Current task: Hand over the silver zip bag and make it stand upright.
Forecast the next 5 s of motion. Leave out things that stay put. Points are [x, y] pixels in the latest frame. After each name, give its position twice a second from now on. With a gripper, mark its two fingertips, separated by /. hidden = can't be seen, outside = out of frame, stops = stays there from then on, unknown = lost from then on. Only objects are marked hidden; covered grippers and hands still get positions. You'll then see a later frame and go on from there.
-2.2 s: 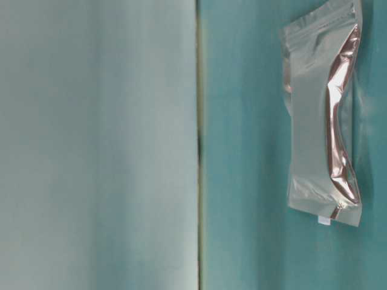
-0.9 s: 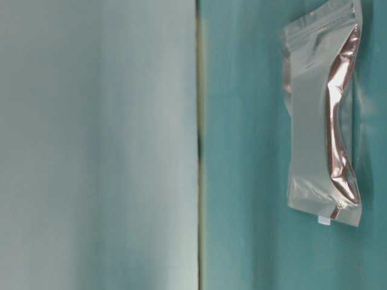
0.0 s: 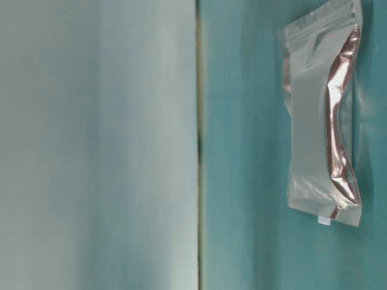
silver zip bag: [321, 116] [321, 116] [321, 116] [321, 116] [317, 111] [313, 106] [324, 109] [298, 105] [263, 91] [232, 92] [195, 104]
left gripper: outside [279, 12]/[311, 0] [291, 51]/[331, 19] [291, 71]/[329, 37] [311, 64]/[330, 48] [328, 56]/[332, 54] [327, 50]/[331, 48] [260, 51]/[263, 50] [196, 64]/[198, 62] [163, 85]/[165, 84] [131, 108]/[133, 108]

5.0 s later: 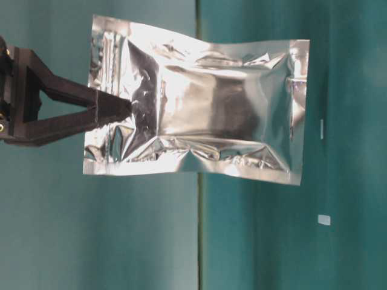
silver zip bag: [195, 104] [205, 131] [216, 133] [219, 128] [221, 129] stops
left gripper: [131, 109]/[132, 109] [146, 133]/[147, 133] [158, 135]/[159, 135] [161, 132]/[162, 132] [163, 134]/[164, 134] [163, 135]/[164, 135] stops
right gripper: outside outside outside outside outside outside outside outside [282, 148]/[263, 147] [280, 134]/[267, 136] [279, 121]/[271, 126]

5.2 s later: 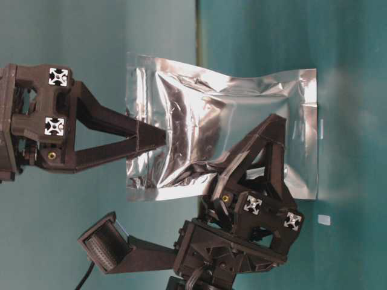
left gripper: [165, 137]/[166, 137] [170, 135]/[167, 138] [159, 133]/[143, 141] [75, 136]/[65, 136] [55, 78]/[47, 77] [43, 34]/[45, 31] [45, 25]/[49, 23] [46, 24]/[50, 22] [48, 24]/[51, 22] stops

